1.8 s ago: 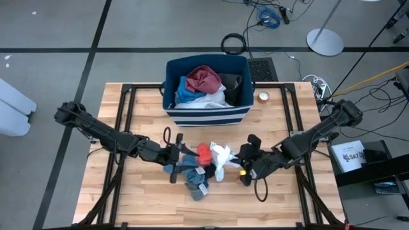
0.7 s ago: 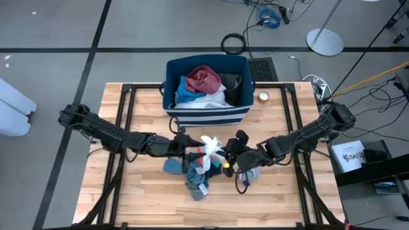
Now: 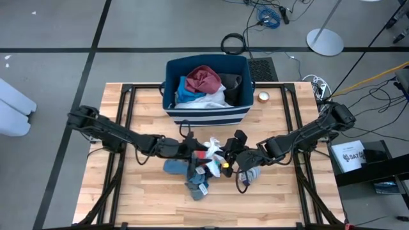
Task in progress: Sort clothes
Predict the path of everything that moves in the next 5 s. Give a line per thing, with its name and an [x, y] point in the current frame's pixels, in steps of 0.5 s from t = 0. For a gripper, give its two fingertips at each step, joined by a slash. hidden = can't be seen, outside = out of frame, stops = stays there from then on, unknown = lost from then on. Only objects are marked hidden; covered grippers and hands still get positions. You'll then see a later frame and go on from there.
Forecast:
white socks: [213, 155] [210, 156] [210, 157] [210, 159] [211, 159] [212, 159] [210, 148] [211, 114] [219, 81] [228, 80] [231, 85]
robot's left gripper: [211, 150]/[212, 161] [212, 148]/[213, 160] [213, 150]/[213, 159] [213, 158]/[213, 159] [213, 158]/[213, 158] [213, 158]/[213, 158] [212, 149]/[212, 150] [211, 108]/[211, 109] [219, 67]/[220, 68] [235, 67]/[236, 68] [229, 79]/[229, 80]
robot's right gripper: [216, 150]/[216, 149] [215, 152]/[215, 152] [214, 155]/[214, 154] [213, 161]/[215, 155] [220, 168]/[222, 155] [232, 167]/[236, 154] [237, 173]/[241, 160] stops

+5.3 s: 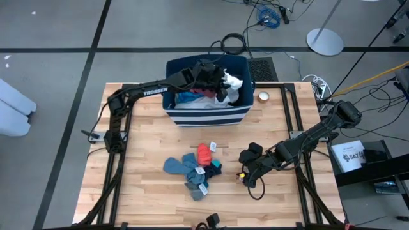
grey and purple socks: [249, 175] [249, 175] [249, 175] [249, 175] [249, 175] [249, 175] [248, 175] [246, 174] [238, 174] [224, 176] [216, 177]
robot's left gripper: [229, 82]/[230, 85] [228, 66]/[232, 73] [212, 85]/[215, 93] [206, 114]/[207, 124] [195, 131]/[197, 140] [198, 145]/[198, 155] [200, 145]/[200, 155] [200, 145]/[200, 155] [200, 151]/[198, 161] [199, 158]/[196, 168] [205, 167]/[201, 178]
robot's right gripper: [237, 174]/[240, 162] [237, 174]/[240, 161] [238, 174]/[241, 162] [248, 177]/[252, 165] [251, 178]/[255, 166] [250, 176]/[255, 165] [250, 173]/[254, 164] [250, 169]/[251, 169] [236, 171]/[236, 170] [223, 173]/[223, 172] [215, 175]/[215, 174]

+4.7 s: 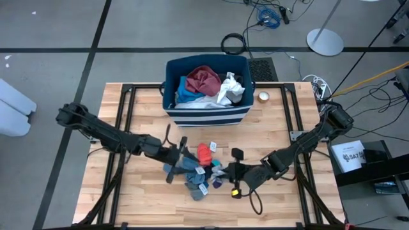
grey and purple socks: [218, 176] [215, 178] [213, 180] [212, 180] [211, 177] [207, 162] [203, 147] [190, 91] [186, 75] stops
robot's left gripper: [200, 162]/[197, 173] [208, 170]/[204, 181] [214, 173]/[210, 184] [215, 175]/[211, 187] [214, 177]/[213, 182] [214, 176]/[214, 177] [204, 153]/[204, 154] [183, 87]/[184, 87] [183, 72]/[183, 73] [180, 69]/[184, 73] [176, 64]/[181, 69]
robot's right gripper: [217, 174]/[217, 173] [214, 175]/[214, 175] [212, 176]/[212, 175] [210, 175]/[210, 174] [210, 175]/[210, 173] [213, 180]/[213, 170] [233, 179]/[232, 169] stops

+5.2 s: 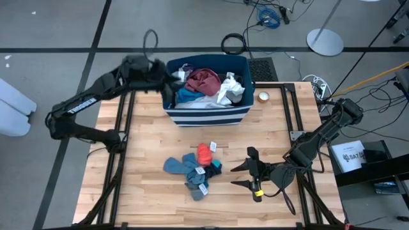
black, purple and teal socks: [212, 169] [212, 169] [212, 169] [212, 169] [212, 170] [213, 170] [219, 173] [222, 175] [216, 179] [209, 183] [204, 186]
robot's left gripper: [181, 79]/[185, 86] [196, 134]/[195, 144] [197, 165]/[196, 175] [201, 169]/[201, 179] [199, 176]/[198, 186] [199, 176]/[198, 186] [199, 176]/[198, 186] [200, 176]/[199, 185] [202, 174]/[201, 184] [207, 178]/[205, 189] [207, 180]/[206, 189]
robot's right gripper: [231, 181]/[231, 171] [231, 181]/[231, 171] [219, 186]/[220, 177] [211, 182]/[212, 173] [211, 177]/[212, 169] [215, 177]/[216, 170] [225, 174]/[225, 173] [226, 176]/[226, 175] [216, 180]/[216, 180] [210, 185]/[210, 185] [204, 186]/[204, 186]

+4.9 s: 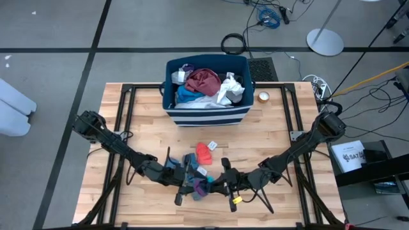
black, purple and teal socks: [204, 186] [204, 185] [202, 177] [196, 140] [199, 114] [210, 95] [221, 75] [223, 80] [223, 85] stops
robot's left gripper: [207, 179]/[206, 189] [205, 186]/[205, 187] [204, 181]/[204, 182] [195, 149]/[195, 150] [202, 96]/[202, 96] [222, 71]/[222, 71] [221, 72]/[223, 74] [214, 77]/[217, 79] [223, 88]/[224, 92] [210, 134]/[209, 140] [203, 161]/[202, 168]
robot's right gripper: [205, 187]/[205, 186] [206, 191]/[205, 184] [219, 187]/[218, 174] [225, 184]/[224, 172] [222, 178]/[222, 165] [222, 178]/[222, 166] stops

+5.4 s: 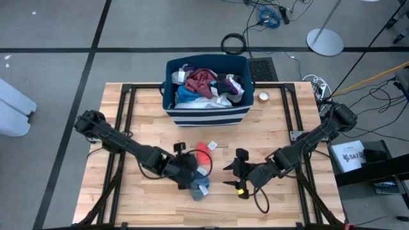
blue socks: [187, 169] [188, 169] [189, 169] [190, 166] [190, 161] [192, 151] [195, 118] [198, 85] [202, 60] [211, 66] [220, 73]
robot's left gripper: [195, 161]/[196, 167] [190, 161]/[192, 167] [191, 161]/[192, 167] [190, 163]/[190, 163] [191, 156]/[191, 157] [191, 150]/[191, 150] [195, 134]/[195, 135] [198, 94]/[198, 94] [201, 48]/[202, 49] [222, 52]/[222, 53] [227, 66]/[227, 66]
robot's right gripper: [223, 181]/[223, 170] [221, 179]/[221, 168] [220, 179]/[221, 168] [220, 179]/[221, 168] [220, 179]/[221, 168] [220, 179]/[221, 168] [220, 179]/[221, 168] [220, 178]/[221, 167] [218, 175]/[220, 164] [219, 175]/[220, 163] [219, 171]/[220, 160]

